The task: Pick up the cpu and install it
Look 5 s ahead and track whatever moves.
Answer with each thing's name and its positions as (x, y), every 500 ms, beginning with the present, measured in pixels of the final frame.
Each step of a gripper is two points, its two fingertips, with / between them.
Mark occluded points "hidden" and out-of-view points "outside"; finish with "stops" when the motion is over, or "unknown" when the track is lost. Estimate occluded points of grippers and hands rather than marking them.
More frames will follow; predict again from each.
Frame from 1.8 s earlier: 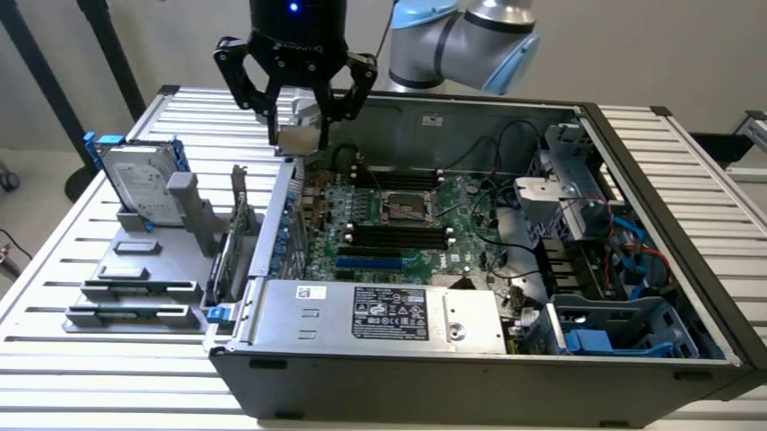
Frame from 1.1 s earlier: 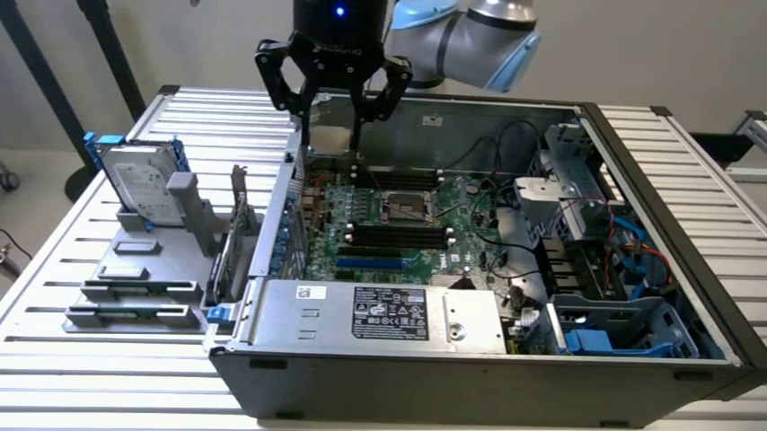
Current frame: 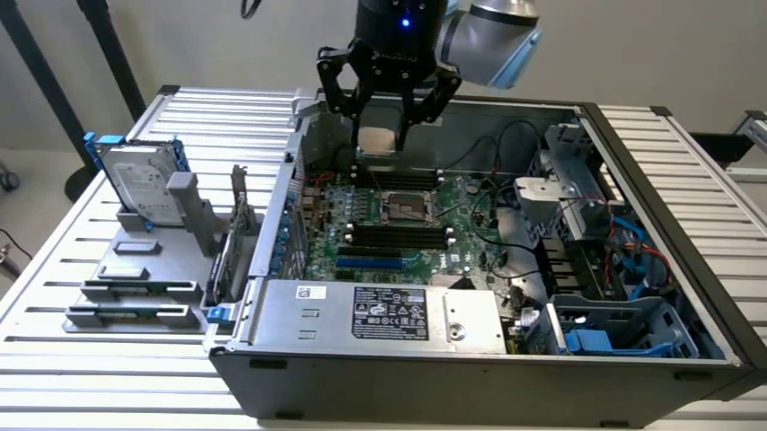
square silver CPU: (378, 142) (392, 144) (402, 146) (410, 148) (412, 148) (413, 149) (413, 150) stops
gripper: (395, 146)/(357, 143) (411, 147)/(374, 144) (421, 150)/(385, 147) (427, 153)/(391, 150) (428, 153)/(393, 150) (430, 151)/(395, 149) (430, 154)/(396, 152) stops

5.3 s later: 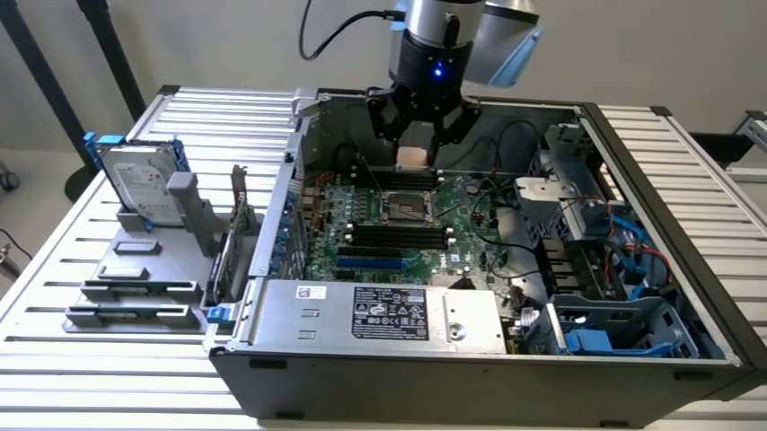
gripper: (427, 162)/(395, 160) (427, 167)/(395, 165) (427, 170)/(395, 168) (427, 170)/(395, 168) (427, 170)/(396, 168) (427, 170)/(396, 168) (427, 171)/(395, 168) (427, 173)/(396, 168) (427, 175)/(397, 168) stops

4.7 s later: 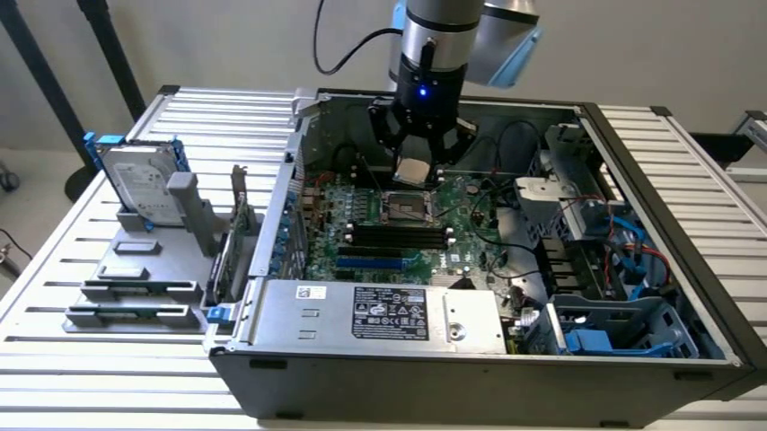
square silver CPU: (412, 171) (412, 173) (412, 175) (412, 177) (412, 178) (412, 181) (412, 183) stops
gripper: (428, 178)/(398, 169) (428, 180)/(399, 170) (427, 183)/(400, 171) (427, 185)/(401, 172) (427, 188)/(403, 173) (426, 191)/(404, 174) (426, 193)/(406, 176) (425, 196)/(407, 177) stops

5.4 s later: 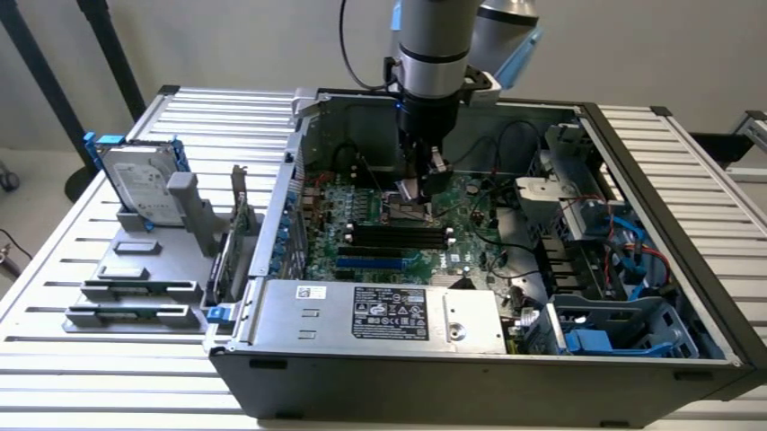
gripper: (422, 201)/(412, 180) (420, 201)/(411, 180) (419, 202)/(411, 181) (417, 204)/(411, 182) (416, 205)/(411, 183) (414, 205)/(410, 184) (411, 205)/(408, 184) (410, 205)/(407, 184) (410, 206)/(407, 185) stops

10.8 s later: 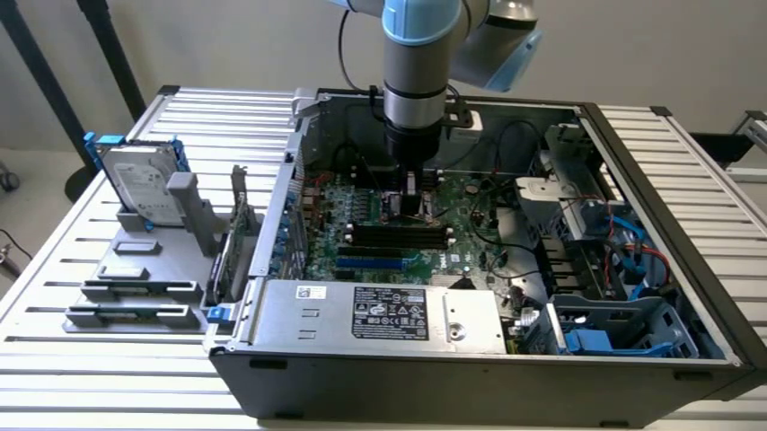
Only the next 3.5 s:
gripper: (407, 219)/(406, 198) (407, 219)/(406, 198) (407, 220)/(406, 196) (408, 219)/(407, 192) (408, 214)/(407, 187) (406, 211)/(405, 185) (398, 205)/(398, 188) (387, 198)/(387, 189)

